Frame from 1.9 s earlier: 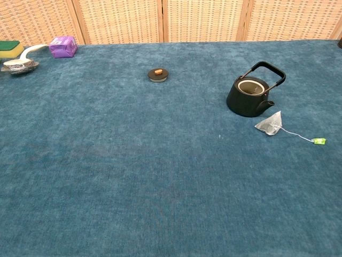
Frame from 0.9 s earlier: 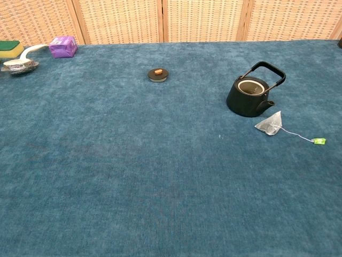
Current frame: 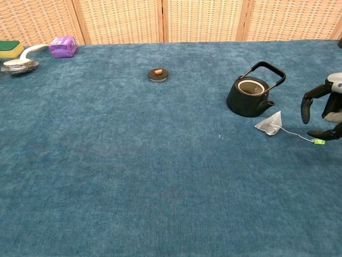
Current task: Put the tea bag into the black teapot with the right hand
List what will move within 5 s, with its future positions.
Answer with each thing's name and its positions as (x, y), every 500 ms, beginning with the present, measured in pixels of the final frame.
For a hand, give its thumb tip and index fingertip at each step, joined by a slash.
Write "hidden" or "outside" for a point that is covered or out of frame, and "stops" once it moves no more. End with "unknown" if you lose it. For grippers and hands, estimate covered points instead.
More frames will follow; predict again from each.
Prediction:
white pyramid tea bag: (271, 124) (271, 124) (271, 124) (271, 124) (271, 124) (271, 124) (271, 124) (271, 124) (271, 124) (268, 103) (264, 75)
right robot hand: (308, 133)/(306, 123) (315, 143)/(312, 133) (314, 142)/(312, 134) (317, 142)/(315, 137) (317, 142)/(316, 139) (318, 141)/(318, 138) (318, 137)/(319, 134) (317, 122)/(318, 119) (307, 76)/(308, 73) (298, 17)/(299, 13) outside

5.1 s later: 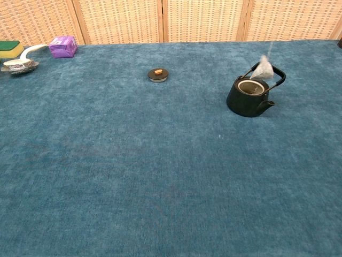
white pyramid tea bag: (263, 70) (247, 75) (247, 85) (251, 88) (251, 89) (251, 89) (251, 89) (251, 89) (252, 89) (258, 86) (257, 86)
right robot hand: outside (277, 5)/(279, 1) (272, 17)/(274, 12) (266, 38)/(267, 34) (256, 75)/(254, 71) (254, 92)/(243, 87) (257, 80)/(235, 82) (265, 81)/(239, 83) (265, 87)/(242, 91) (272, 85)/(251, 89) (276, 82)/(255, 85)

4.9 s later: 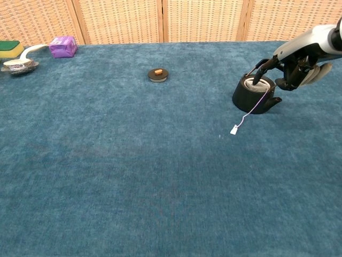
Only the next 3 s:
right robot hand: (276, 81)/(254, 84) (276, 87)/(258, 88) (278, 80)/(259, 83) (293, 52)/(269, 50) outside outside outside

